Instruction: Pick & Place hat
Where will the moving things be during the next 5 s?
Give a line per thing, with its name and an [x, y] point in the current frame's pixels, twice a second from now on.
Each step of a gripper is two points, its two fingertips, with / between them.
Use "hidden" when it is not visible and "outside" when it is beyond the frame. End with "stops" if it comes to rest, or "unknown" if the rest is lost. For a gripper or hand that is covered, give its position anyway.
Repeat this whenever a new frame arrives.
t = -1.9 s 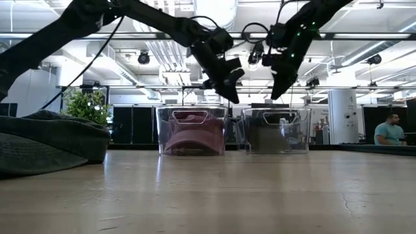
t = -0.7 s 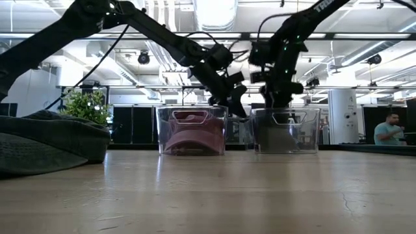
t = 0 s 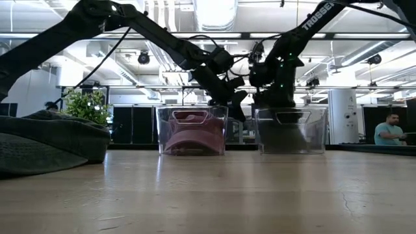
robot's left gripper: [242, 118]/[244, 118] [245, 117]/[246, 117] [250, 112]/[252, 113] [250, 113]/[252, 113] [255, 112]/[256, 112] [257, 112]/[258, 112] [250, 107]/[251, 106] [245, 119]/[246, 119] [247, 104]/[248, 104] [211, 72]/[211, 71] [143, 71]/[144, 70]
robot's right gripper: [278, 136]/[280, 137] [280, 134]/[283, 136] [270, 129]/[275, 134] [286, 108]/[288, 110] [305, 128]/[304, 127] [299, 121]/[299, 120] [287, 120]/[286, 125] [282, 135]/[282, 139] [280, 124]/[281, 126] [275, 89]/[275, 93] [255, 75]/[253, 84]

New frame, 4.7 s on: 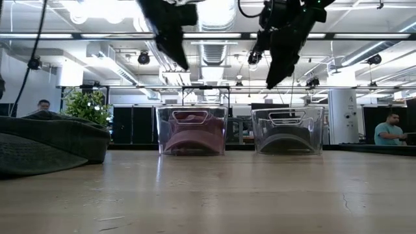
dark green baseball cap: [46, 143] [46, 143] [46, 143] [46, 143] [47, 144] [49, 145] [98, 123] [155, 99] [179, 94] [139, 120] [117, 141]
robot's left gripper: [187, 69]/[187, 68] [114, 87]/[115, 86] [51, 93]/[50, 93] [51, 100]/[47, 101] [50, 126]/[38, 130] [51, 138]/[50, 138] [124, 61]/[124, 61] [152, 36]/[152, 36] [149, 64]/[149, 64] [46, 135]/[45, 135] [40, 105]/[23, 110]
robot's right gripper: [268, 83]/[268, 89] [240, 65]/[237, 78] [199, 64]/[200, 82] [172, 61]/[176, 82] [183, 64]/[187, 84] [183, 69]/[186, 86] [204, 81]/[204, 97] [237, 92]/[238, 98] [244, 77]/[245, 80] [237, 74]/[238, 86] [189, 99]/[194, 119]

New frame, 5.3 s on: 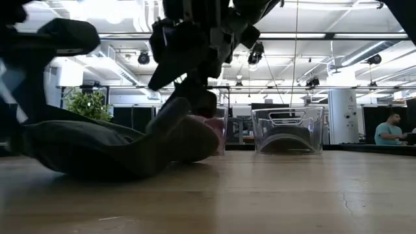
dark green baseball cap: [118, 143] [123, 142] [132, 141] [159, 142] [187, 143] [212, 144] [216, 144] [227, 144] [241, 143] [246, 142] [244, 140]
robot's left gripper: [44, 132]/[28, 137] [62, 108]/[48, 112] [33, 100]/[20, 104] [33, 138]/[22, 144] [99, 138]/[91, 144] [96, 121]/[87, 127] [116, 151]/[106, 157] [163, 155]/[155, 162] [181, 140]/[174, 146] [183, 141]/[176, 146] [196, 125]/[189, 129]
robot's right gripper: [158, 86]/[164, 112] [162, 151]/[170, 167] [165, 112]/[168, 128] [197, 85]/[188, 94] [211, 97]/[201, 102] [239, 108]/[224, 107] [253, 106]/[236, 102] [263, 136]/[248, 123] [278, 160]/[262, 142] [280, 161]/[262, 143] [247, 167]/[244, 148]

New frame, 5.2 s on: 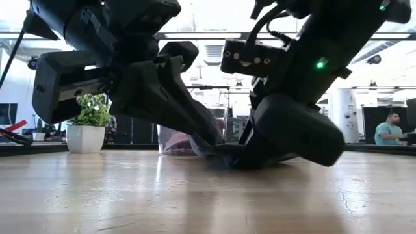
dark green baseball cap: [244, 140] [262, 119] [281, 98] [299, 77] [290, 76] [286, 81] [292, 86] [294, 92] [289, 106] [287, 117] [288, 120]
robot's left gripper: [196, 123]/[190, 128] [183, 117]/[177, 122] [183, 67]/[182, 68] [187, 67]/[186, 69] [199, 70]/[201, 70] [209, 68]/[212, 68] [208, 69]/[211, 69] [208, 69]/[211, 69] [208, 69]/[211, 69] [212, 62]/[215, 62] [218, 53]/[222, 53]
robot's right gripper: [240, 165]/[241, 150] [250, 156]/[250, 155] [277, 62]/[277, 62] [292, 35]/[292, 35] [283, 46]/[283, 46] [280, 48]/[280, 48] [289, 55]/[289, 55] [291, 50]/[291, 50] [290, 73]/[290, 73] [283, 94]/[283, 94] [281, 95]/[282, 98]

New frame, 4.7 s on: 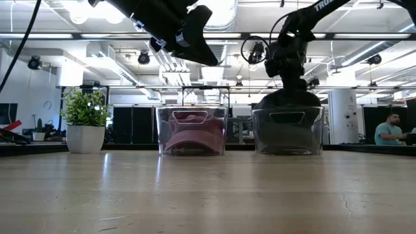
dark green baseball cap: [288, 120] [288, 120] [288, 120] [288, 122] [290, 124] [289, 125] [286, 126] [283, 125] [278, 124] stops
clear plastic bin: [288, 131] [288, 131] [288, 131] [288, 131] [290, 131] [290, 131] [288, 131] [283, 131] [278, 131] stops
dark gray baseball cap: [287, 140] [287, 140] [287, 140] [287, 140] [289, 140] [289, 141] [287, 141] [283, 141] [278, 141] stops
robot's left gripper: [211, 63]/[215, 62] [224, 41]/[227, 41] [242, 81]/[245, 79] [259, 106]/[261, 106] [267, 120]/[269, 120] [265, 107]/[267, 107] [256, 117]/[258, 117] [263, 118]/[265, 117] [260, 110]/[262, 110] [230, 93]/[233, 92] [206, 95]/[209, 94]
robot's right gripper: [285, 97]/[285, 97] [279, 95]/[282, 100] [276, 76]/[281, 83] [293, 89]/[300, 95] [298, 79]/[306, 85] [312, 98]/[320, 103] [296, 115]/[302, 118] [280, 115]/[284, 118] [272, 101]/[276, 104] [259, 96]/[263, 99] [246, 105]/[248, 107]

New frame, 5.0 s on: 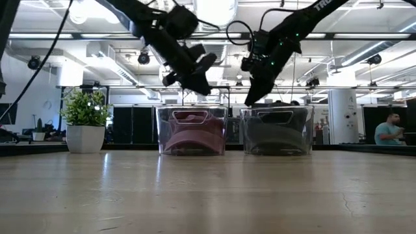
dark green baseball cap: [277, 126] [283, 127] [292, 128] [294, 129] [291, 129] [291, 129] [289, 131] [292, 131] [294, 131] [295, 132] [300, 132]
clear plastic bin: [277, 131] [283, 131] [293, 130] [294, 130] [292, 131] [292, 131] [291, 131] [293, 130] [295, 130] [297, 130] [302, 129]
dark gray baseball cap: [277, 141] [283, 141] [293, 141] [295, 142] [292, 142] [292, 142] [291, 142] [294, 142] [296, 143] [298, 143] [304, 143]
robot's left gripper: [206, 95]/[209, 94] [204, 99]/[207, 98] [208, 93]/[211, 92] [210, 89]/[213, 88] [212, 85]/[215, 84] [212, 85]/[215, 84] [212, 85]/[215, 84] [212, 85]/[215, 84] [215, 80]/[217, 79] [219, 80]/[222, 79] [220, 73]/[223, 71]
robot's right gripper: [246, 105]/[248, 107] [253, 127]/[254, 128] [262, 138]/[263, 139] [255, 115]/[256, 117] [294, 99]/[295, 100] [310, 118]/[310, 116] [302, 136]/[301, 134] [306, 117]/[304, 116] [295, 106]/[293, 108] [286, 130]/[283, 132] [290, 115]/[287, 119]

